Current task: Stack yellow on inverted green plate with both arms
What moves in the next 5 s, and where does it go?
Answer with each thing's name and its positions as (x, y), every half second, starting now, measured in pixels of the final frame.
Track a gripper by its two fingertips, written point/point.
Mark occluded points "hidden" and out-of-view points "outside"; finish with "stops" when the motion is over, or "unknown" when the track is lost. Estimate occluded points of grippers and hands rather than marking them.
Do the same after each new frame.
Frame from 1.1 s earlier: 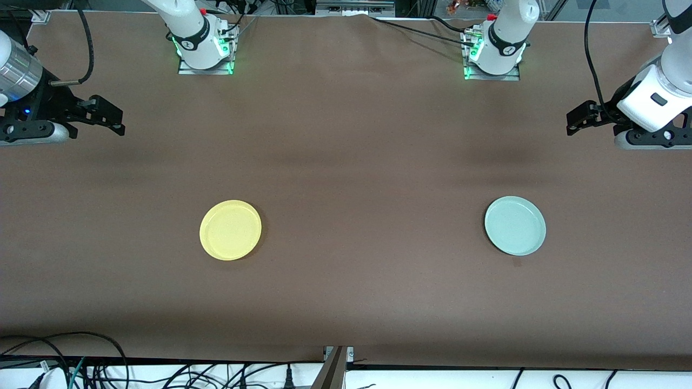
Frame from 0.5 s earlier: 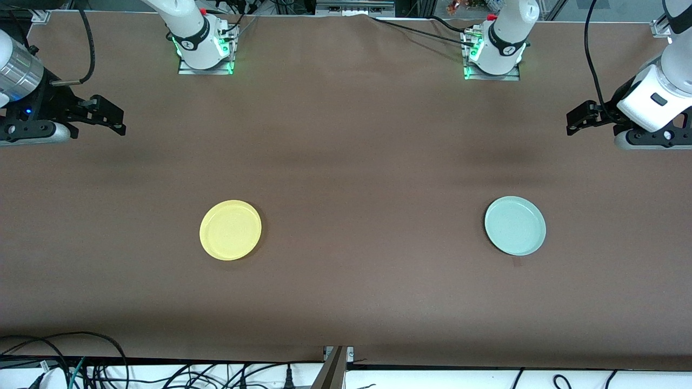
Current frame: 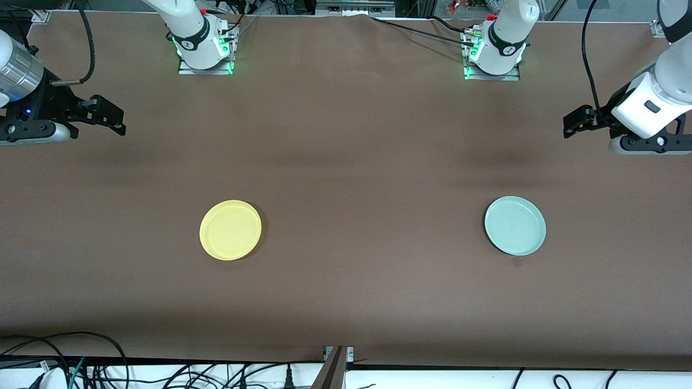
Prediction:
pale green plate: (515, 226) (515, 226) (515, 226) (515, 226) (515, 226) (514, 226) (506, 228) (499, 230) (479, 220) (440, 209) (413, 202)
robot's left gripper: (566, 134)/(609, 134) (562, 139)/(603, 138) (538, 186)/(574, 194) (524, 222)/(551, 238) (519, 234)/(544, 252) (523, 239)/(538, 251) (533, 251)/(535, 252) (528, 256)/(529, 257) (488, 235)/(488, 236) (445, 214)/(445, 215) (418, 199)/(419, 199)
robot's right gripper: (78, 135)/(122, 132) (79, 135)/(122, 132) (79, 136)/(122, 133) (76, 136)/(120, 134) (76, 137)/(120, 135) (78, 141)/(122, 139) (78, 141)/(122, 139) (81, 142)/(125, 140) (84, 144)/(127, 142) (88, 149)/(131, 147) (125, 198)/(160, 193)

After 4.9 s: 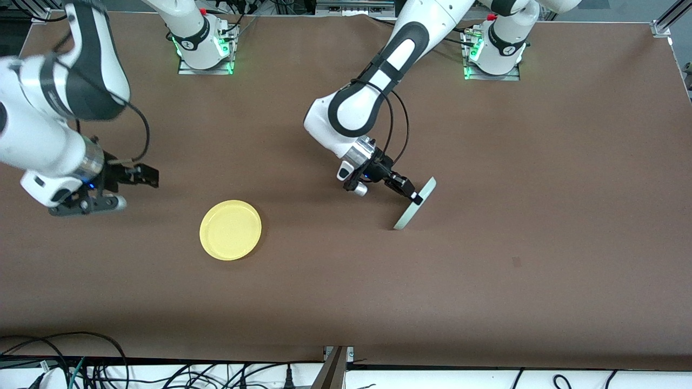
pale green plate: (415, 203) (405, 195) (375, 182) (372, 188) (372, 188) (372, 188) (372, 188) hidden (372, 188) stops
yellow plate: (230, 230) (230, 230) (230, 230) (230, 230) (230, 231) (261, 231) (327, 212) (371, 188) (379, 178) stops
robot's left gripper: (421, 202)/(422, 202) (405, 190)/(406, 190) (356, 173)/(371, 177) (325, 180)/(353, 185) (383, 222)/(416, 218) (485, 209)/(524, 203) (555, 165)/(599, 164) (588, 145)/(631, 143) (577, 138)/(621, 137) (571, 136)/(615, 136) (571, 136)/(615, 136)
robot's right gripper: (116, 187)/(154, 183) (151, 224)/(181, 221) (170, 229)/(196, 227) (186, 234)/(207, 233) (199, 235)/(202, 235) (221, 234)/(221, 234) (310, 204)/(310, 204) (342, 182)/(342, 182) (350, 173)/(351, 174) (342, 178)/(353, 180) (275, 185)/(305, 193)

